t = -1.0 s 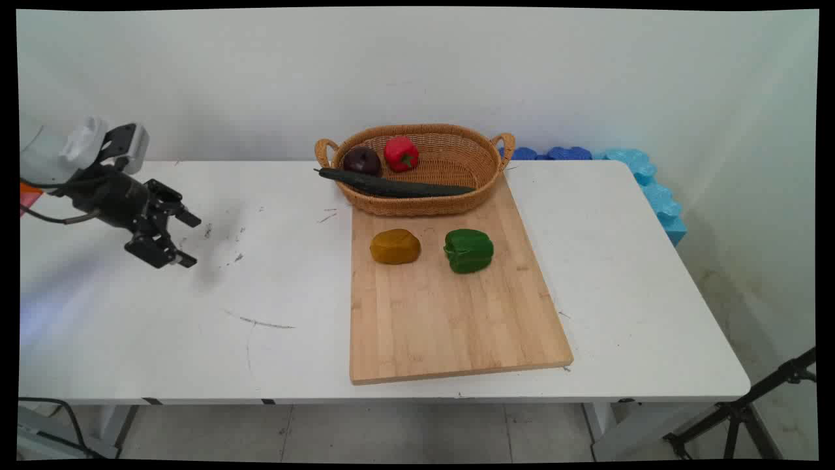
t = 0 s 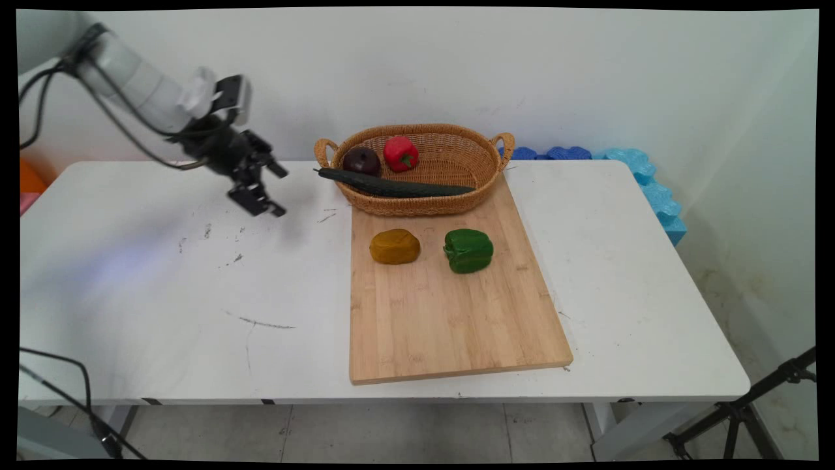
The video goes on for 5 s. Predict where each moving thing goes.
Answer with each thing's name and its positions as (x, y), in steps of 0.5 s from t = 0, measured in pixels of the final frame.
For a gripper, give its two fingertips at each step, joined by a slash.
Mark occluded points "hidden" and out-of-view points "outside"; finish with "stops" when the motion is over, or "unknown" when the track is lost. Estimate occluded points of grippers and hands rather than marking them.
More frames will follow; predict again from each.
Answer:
long dark green cucumber: (395, 188) (395, 188) (395, 188) (395, 188) (399, 186) (403, 178) (401, 161) (394, 153) (397, 175) (402, 218) (410, 253)
black robot gripper: (282, 213)/(286, 174) (321, 205)/(328, 169) (360, 196)/(371, 164) (384, 195)/(395, 164) (393, 194)/(398, 172) (396, 187)/(399, 170) (391, 170)/(395, 153) (384, 161)/(388, 145) (391, 187)/(393, 167) (399, 232)/(399, 211) (408, 268)/(408, 246)

